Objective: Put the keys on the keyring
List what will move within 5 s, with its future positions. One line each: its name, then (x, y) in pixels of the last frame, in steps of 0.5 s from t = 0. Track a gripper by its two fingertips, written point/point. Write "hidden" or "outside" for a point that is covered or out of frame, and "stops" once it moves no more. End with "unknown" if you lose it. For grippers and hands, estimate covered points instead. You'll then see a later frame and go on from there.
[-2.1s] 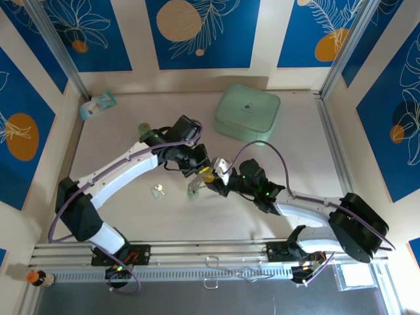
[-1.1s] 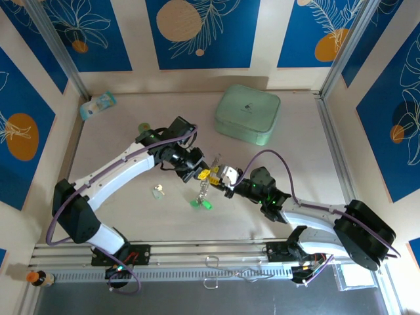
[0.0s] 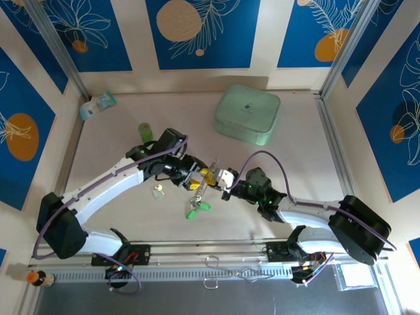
large metal keyring with tagged keys: (205, 186) (209, 181) (210, 184) (207, 189) (209, 190) (207, 191) (209, 193) stops
robot's left gripper: (199, 183)/(206, 173) (181, 157)/(189, 158) (199, 172)/(200, 177) (205, 176)/(206, 183) (205, 178)/(205, 184) (205, 180)/(205, 184) (205, 183)/(205, 184) stops
robot's right gripper: (207, 176)/(207, 176) (211, 172)/(211, 172) (214, 177)/(214, 176) (209, 179)/(209, 179) (210, 179)/(210, 179) (210, 182)/(210, 181) (210, 185)/(211, 180) (213, 189)/(214, 184) (211, 187)/(212, 183) stops

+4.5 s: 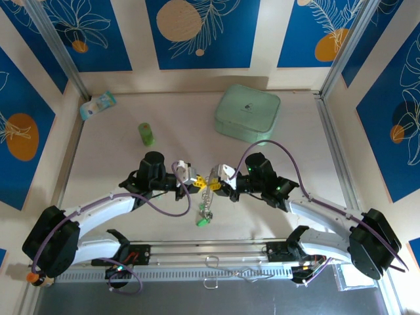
large metal keyring with tagged keys: (208, 195) (207, 196) (207, 196) (206, 196) (199, 177) (176, 152) (137, 149) (115, 153) (107, 154) (103, 155) (103, 155)
robot's left gripper: (206, 184)/(206, 185) (206, 185)/(206, 186) (205, 186)/(205, 187) (206, 186)/(206, 187) (200, 171)/(200, 171) (171, 139)/(172, 139) (128, 132)/(129, 132) (102, 141)/(103, 141) (96, 142)/(96, 142) stops
robot's right gripper: (210, 187)/(211, 184) (210, 186)/(210, 185) (209, 187)/(209, 187) (208, 187)/(208, 186) (223, 173)/(226, 167) (203, 192)/(206, 185) (169, 196)/(174, 189) (161, 185)/(169, 184) (157, 182)/(165, 183) (155, 185)/(161, 186) (156, 187)/(159, 188)

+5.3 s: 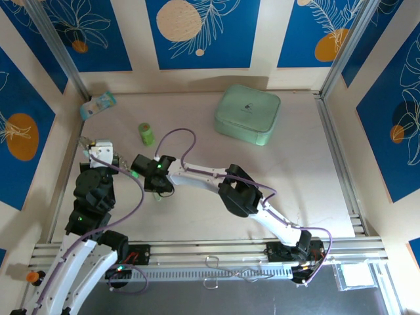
large metal keyring with tagged keys: (106, 155) (122, 157) (161, 166) (185, 180) (191, 183) (196, 186) stops
key with pale blue tag: (157, 193) (184, 193) (214, 181) (218, 182) (213, 184) (208, 185) (204, 186) (203, 186) (202, 183) stops
robot's left gripper: (97, 142)/(97, 142) (116, 143)/(116, 143) (157, 151)/(158, 152) (186, 170)/(186, 170) (197, 180)/(197, 181) (199, 182)/(199, 182) (199, 182)/(199, 182) (198, 181)/(199, 182) (198, 179)/(198, 179) stops
robot's right gripper: (158, 188)/(158, 188) (185, 186)/(186, 186) (217, 176)/(217, 176) (220, 177)/(220, 177) (213, 183)/(213, 183) (207, 185)/(207, 185) (205, 183)/(205, 183) (205, 181)/(205, 181) (204, 179)/(204, 179) stops

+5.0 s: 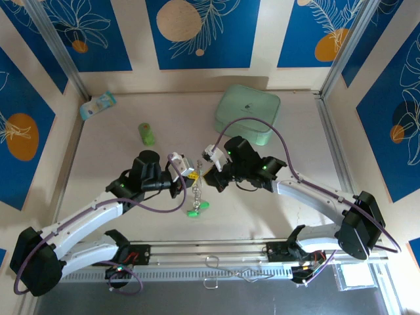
key with pale blue tag: (202, 181) (204, 180) (217, 193) (222, 199) stops
robot's right gripper: (204, 177)/(205, 177) (206, 176)/(206, 175) (226, 197)/(226, 197) (229, 201)/(229, 201) (223, 199)/(231, 197) (222, 196)/(232, 197) (222, 202)/(231, 204) (223, 199)/(226, 200) (225, 200)/(227, 201) (226, 199)/(227, 199) (223, 196)/(223, 196)

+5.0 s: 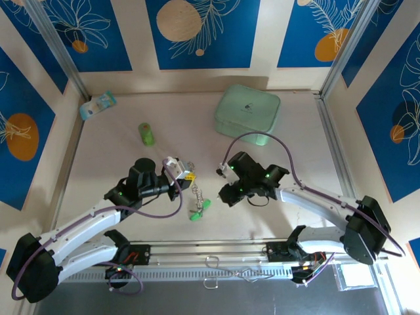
key with pale blue tag: (220, 196) (211, 197) (213, 196) (225, 201) (233, 201) (234, 197) (233, 195) (233, 195) (232, 194) (229, 193) (214, 189)
robot's right gripper: (223, 196)/(223, 196) (216, 195)/(216, 194) (216, 194)/(216, 194) (230, 213)/(230, 213) (229, 200)/(229, 200) (228, 197)/(230, 196) (227, 195)/(231, 195) (227, 194)/(230, 193) (225, 192)/(228, 192) (227, 192)/(227, 192) (216, 182)/(217, 182)

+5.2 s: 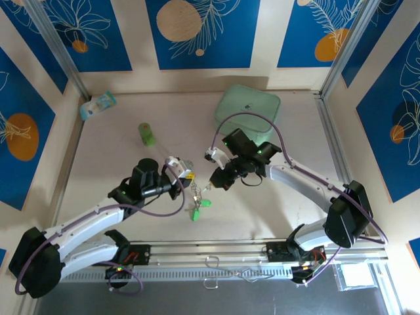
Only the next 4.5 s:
key with pale blue tag: (207, 188) (203, 189) (204, 194) (203, 193) (199, 186) (198, 185) (198, 184) (198, 182) (199, 182) (201, 181)
robot's right gripper: (212, 183)/(212, 182) (205, 185)/(205, 185) (205, 189)/(206, 189) (202, 188)/(202, 187) (200, 184)/(200, 184) (201, 183)/(201, 182) (202, 180)/(202, 180) (201, 179)/(202, 178) (202, 179)/(204, 176) (210, 177)/(212, 170)

